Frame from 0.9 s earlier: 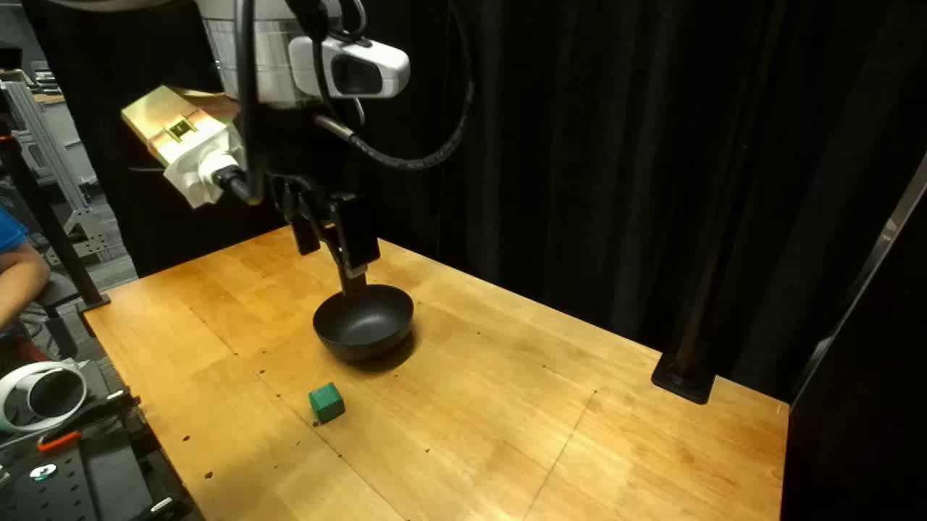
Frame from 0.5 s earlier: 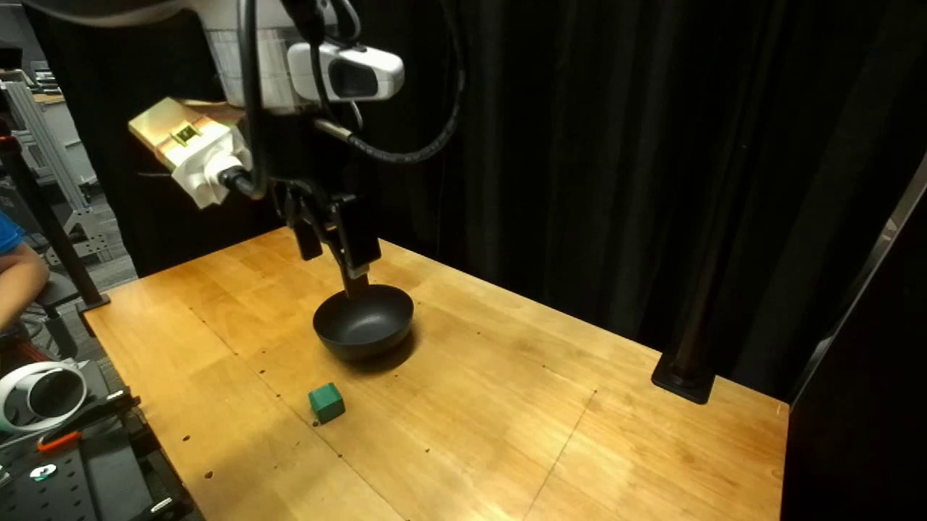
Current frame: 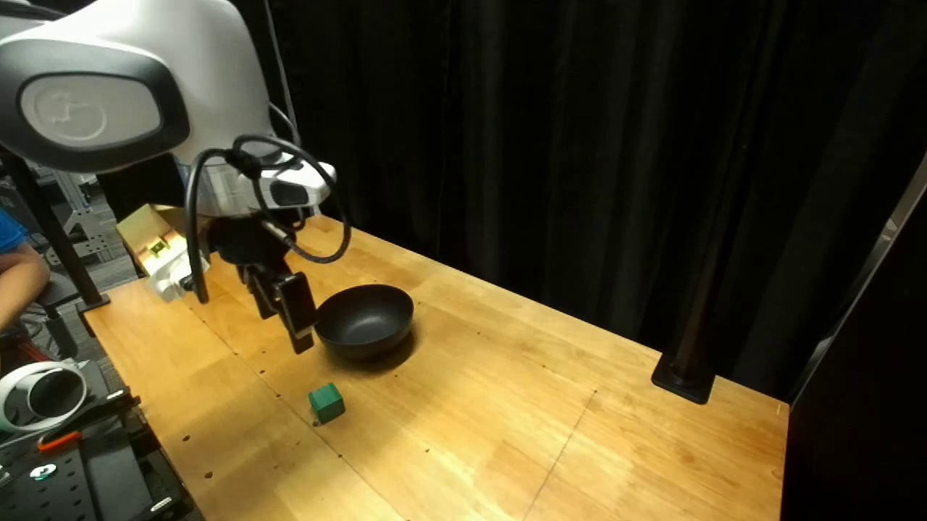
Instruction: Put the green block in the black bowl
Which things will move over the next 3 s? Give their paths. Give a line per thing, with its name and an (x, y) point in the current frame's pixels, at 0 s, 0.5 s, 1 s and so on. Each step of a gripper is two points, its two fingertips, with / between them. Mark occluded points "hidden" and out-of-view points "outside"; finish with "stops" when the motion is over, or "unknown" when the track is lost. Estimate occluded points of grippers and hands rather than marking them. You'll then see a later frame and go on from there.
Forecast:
green block: (327, 402) (327, 402) (327, 402) (327, 402) (328, 402) (332, 372) (336, 330)
gripper: (305, 349)/(272, 319) (316, 362)/(287, 333) (321, 396)/(295, 365) (328, 417)/(303, 383) (327, 419)/(312, 397) (346, 410)/(334, 394) (350, 353)/(339, 339)

